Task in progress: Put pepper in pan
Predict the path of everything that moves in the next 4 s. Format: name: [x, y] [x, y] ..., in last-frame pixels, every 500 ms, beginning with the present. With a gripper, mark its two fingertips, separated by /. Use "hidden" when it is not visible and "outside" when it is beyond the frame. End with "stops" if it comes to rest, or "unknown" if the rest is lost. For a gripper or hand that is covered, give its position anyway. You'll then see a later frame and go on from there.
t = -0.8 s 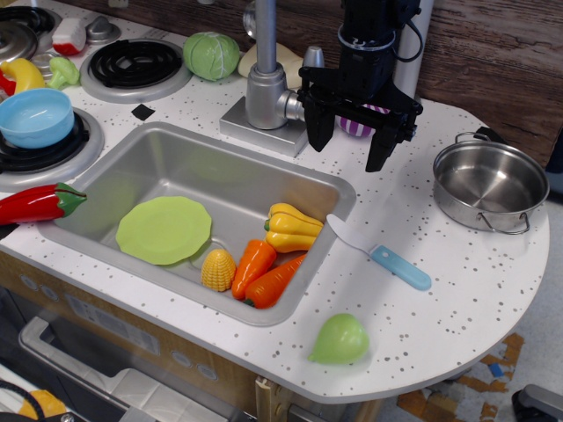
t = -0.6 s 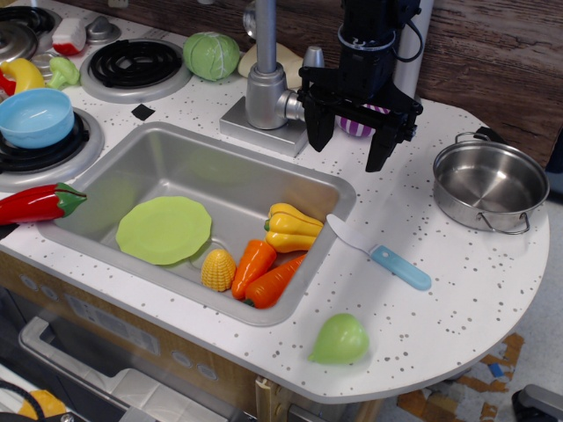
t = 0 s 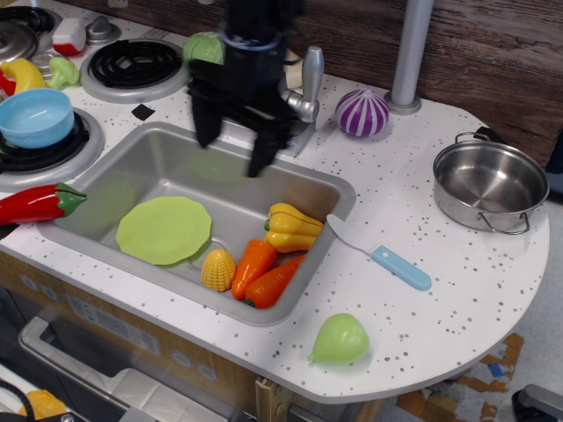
red chili pepper: [37, 204] [37, 204] [37, 204] [37, 205] [42, 208] [111, 172] [245, 132] [384, 138] [464, 145]
black robot gripper: [204, 147]/[252, 177] [72, 139]/[105, 183] [19, 156]/[46, 200] [11, 183]/[34, 225] [23, 202]/[43, 241] [95, 167]/[118, 199] [227, 132]/[256, 160] [360, 139]/[393, 167] [439, 144]/[472, 173]

